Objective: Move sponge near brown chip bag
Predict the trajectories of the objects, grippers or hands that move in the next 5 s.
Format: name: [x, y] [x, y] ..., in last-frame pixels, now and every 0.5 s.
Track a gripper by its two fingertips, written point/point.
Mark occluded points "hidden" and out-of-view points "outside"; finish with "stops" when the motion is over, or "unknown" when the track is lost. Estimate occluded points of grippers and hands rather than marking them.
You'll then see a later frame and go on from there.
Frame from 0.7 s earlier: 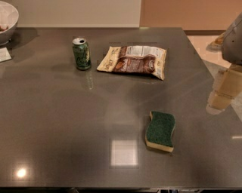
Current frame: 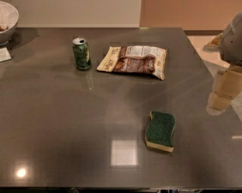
green and yellow sponge: [160, 132] [160, 132] [160, 132] [160, 132] [160, 132] [160, 131] [160, 131] [159, 130] [156, 119] [153, 105] [152, 95]
robot gripper: [203, 50]/[212, 114] [186, 61]/[207, 123] [168, 73]/[202, 133] [154, 84]/[198, 141] [146, 96]/[195, 146] [141, 105]/[190, 148] [144, 112]/[182, 144] [146, 118]/[174, 140] [146, 110]/[166, 129] [145, 96]/[161, 114] [146, 86]/[158, 103]

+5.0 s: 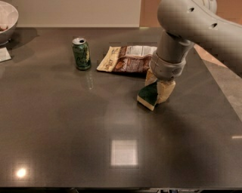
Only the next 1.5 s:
green and yellow sponge: [152, 95] [152, 90] [153, 84] [154, 81]
robot gripper: [146, 86]/[158, 103] [147, 82]/[158, 98] [148, 77]/[158, 93] [149, 74]/[158, 90]

